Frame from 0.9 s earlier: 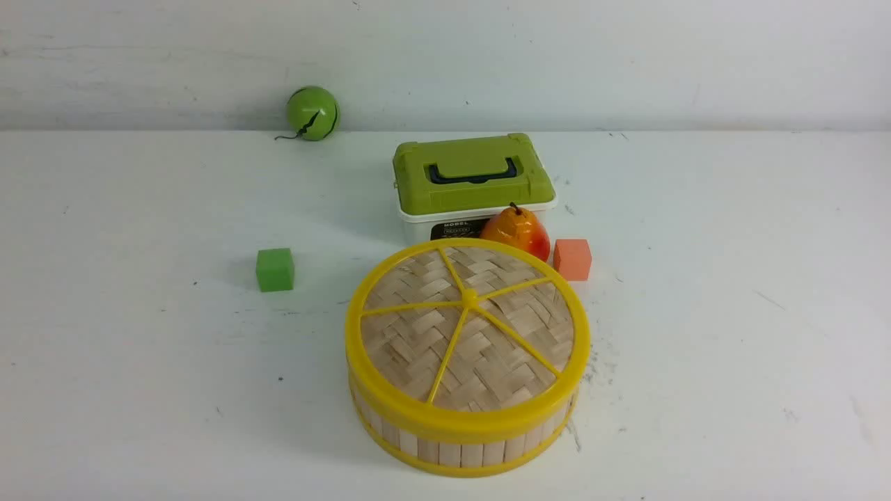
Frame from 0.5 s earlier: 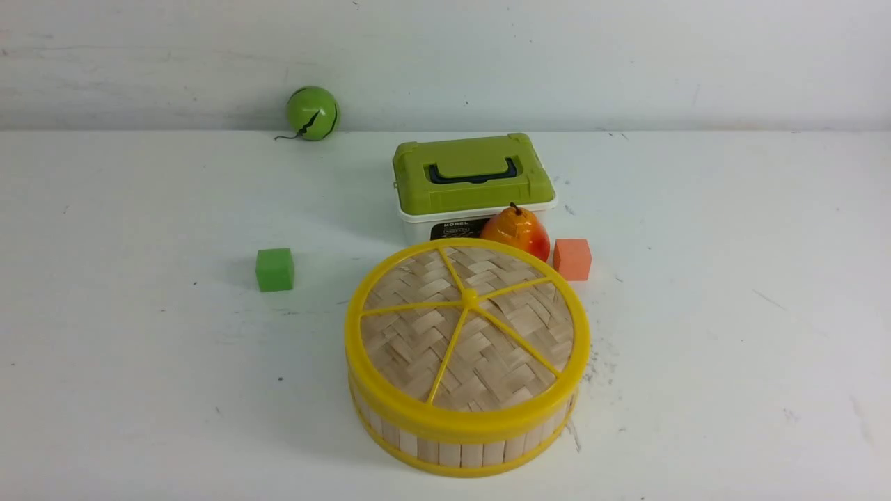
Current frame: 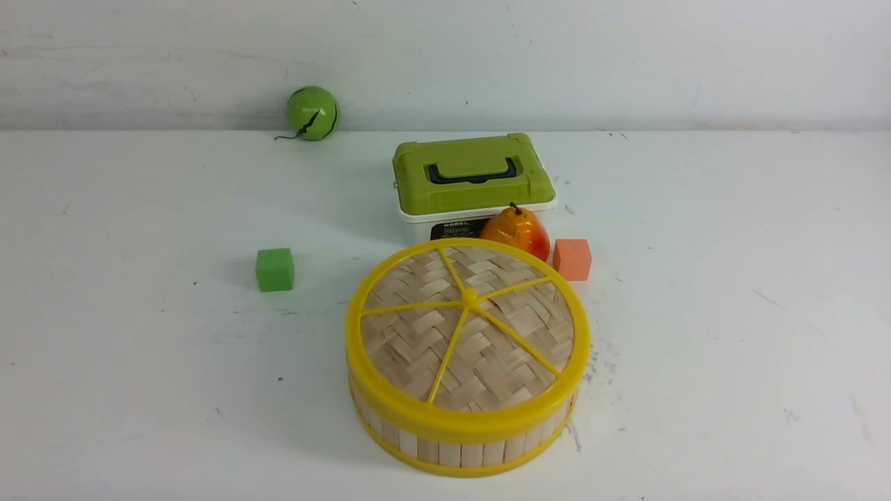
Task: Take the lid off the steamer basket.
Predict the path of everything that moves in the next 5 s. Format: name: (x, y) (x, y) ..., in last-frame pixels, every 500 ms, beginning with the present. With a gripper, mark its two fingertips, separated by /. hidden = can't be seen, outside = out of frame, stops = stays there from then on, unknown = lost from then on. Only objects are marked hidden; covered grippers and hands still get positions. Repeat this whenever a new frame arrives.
woven steamer lid with yellow rim: (468, 335) (468, 335) (468, 335) (468, 335) (468, 335) (468, 335) (468, 335) (470, 333) (551, 206) (749, 366) (731, 379)
robot's right gripper: outside outside outside outside (819, 280)/(821, 279) (535, 248)/(550, 238) (425, 281)/(468, 257) (438, 297)/(463, 285) (511, 156)/(524, 151) (720, 307)/(734, 306) (692, 332)/(716, 329)

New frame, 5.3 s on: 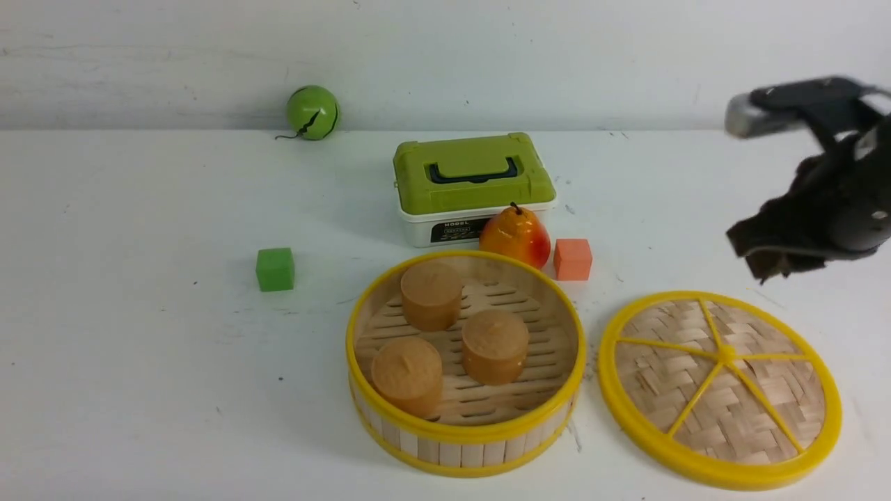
robot's right gripper: (729, 251)/(753, 249) (830, 239)/(830, 239) outside outside outside stops

